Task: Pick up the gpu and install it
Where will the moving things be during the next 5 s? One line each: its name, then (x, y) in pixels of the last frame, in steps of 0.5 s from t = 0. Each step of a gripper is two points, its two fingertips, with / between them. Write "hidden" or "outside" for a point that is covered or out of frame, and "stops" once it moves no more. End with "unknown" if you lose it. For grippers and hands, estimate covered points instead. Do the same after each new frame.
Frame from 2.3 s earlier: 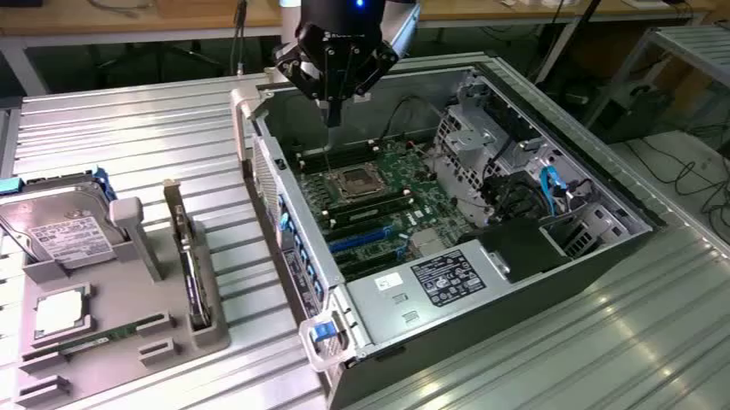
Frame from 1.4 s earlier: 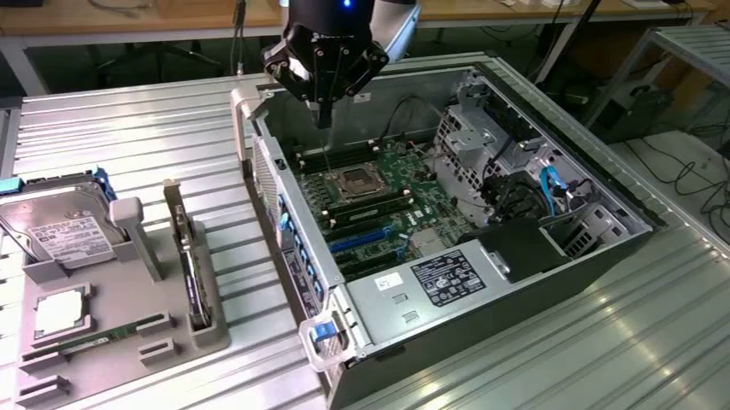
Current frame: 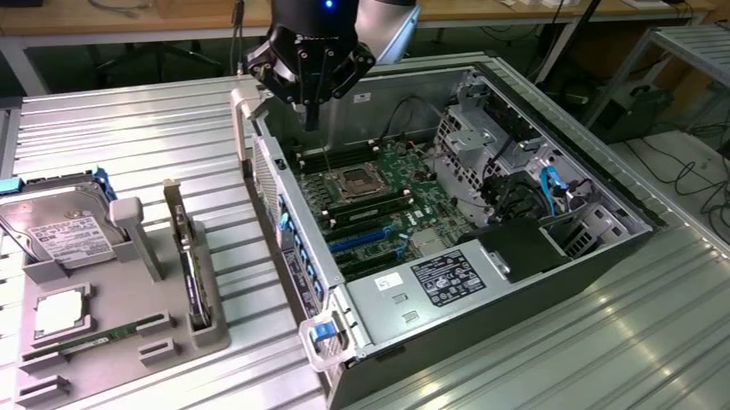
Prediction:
gripper: (310, 126)/(310, 126) (307, 126)/(307, 126) (304, 127)/(304, 127) (302, 127)/(301, 127) (299, 128)/(298, 128) (295, 129)/(294, 129) (290, 130)/(290, 131) (285, 133)/(285, 133) (282, 136)/(281, 136) (277, 139)/(276, 139) (267, 143)/(267, 143)

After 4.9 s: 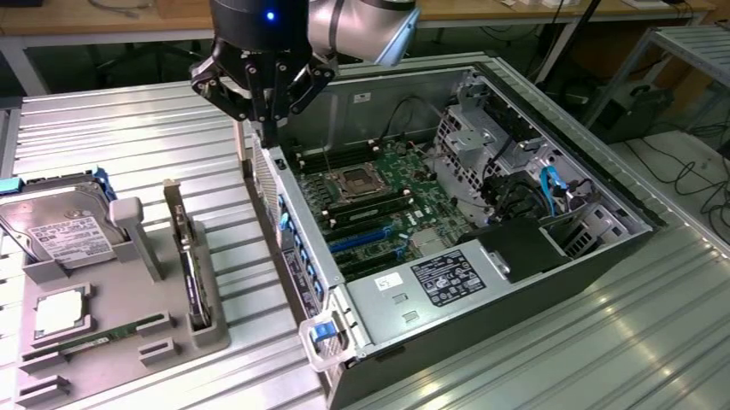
gripper: (270, 142)/(270, 142) (257, 146)/(256, 146) (248, 151)/(247, 151) (240, 156)/(239, 156) (232, 161)/(231, 161) (223, 166)/(222, 166) (208, 169)/(208, 169) (200, 170)/(199, 170) (194, 168)/(193, 168) (186, 169)/(185, 169) (176, 171)/(175, 171)

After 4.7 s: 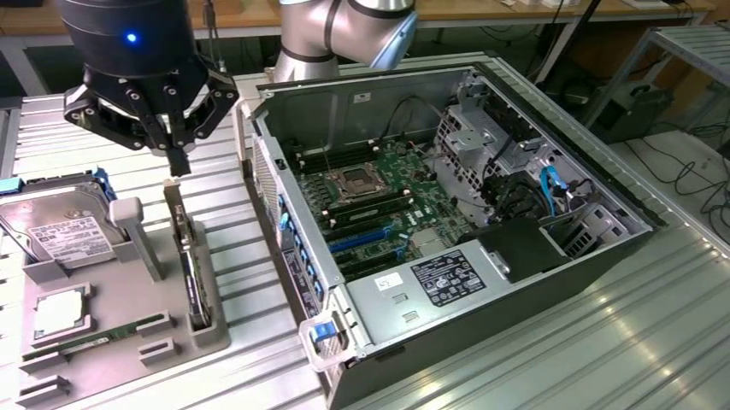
gripper: (181, 170)/(181, 170) (171, 172)/(170, 172) (157, 175)/(157, 175) (151, 176)/(150, 176) (151, 176)/(150, 176) (151, 176)/(150, 176) (158, 175)/(143, 178) (169, 172)/(132, 180) (180, 167)/(116, 180) (186, 164)/(109, 182) (188, 174)/(111, 193)

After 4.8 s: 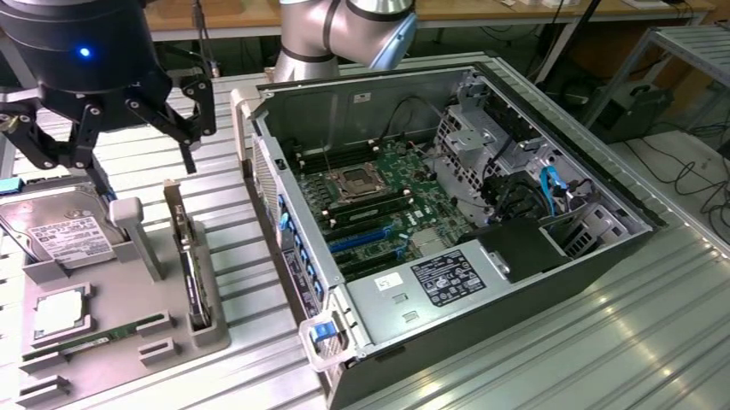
gripper: (187, 169)/(110, 188) (190, 178)/(113, 198) (192, 181)/(115, 201) (193, 185)/(117, 206) (195, 192)/(121, 212) (196, 197)/(123, 217) (197, 199)/(124, 219) (198, 205)/(127, 224) (200, 208)/(129, 227) (200, 213)/(130, 232) (201, 218)/(131, 236)

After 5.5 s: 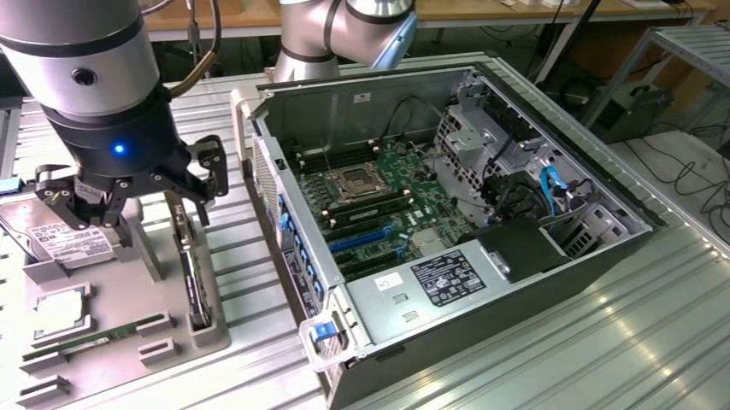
gripper: (202, 222)/(133, 240) (202, 226)/(134, 244) (203, 229)/(135, 247) (204, 234)/(137, 252) (205, 240)/(140, 257) (206, 244)/(142, 262) (207, 248)/(143, 266) (208, 252)/(145, 269) (209, 255)/(147, 273) (210, 259)/(149, 276) (211, 263)/(152, 280)

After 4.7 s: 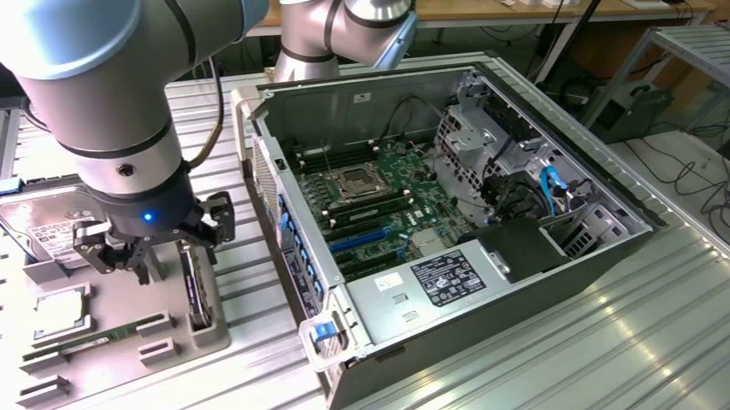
gripper: (210, 261)/(150, 278) (212, 265)/(153, 281) (215, 266)/(158, 283) (211, 270)/(165, 283) (204, 273)/(174, 282) (198, 277)/(184, 281) stops

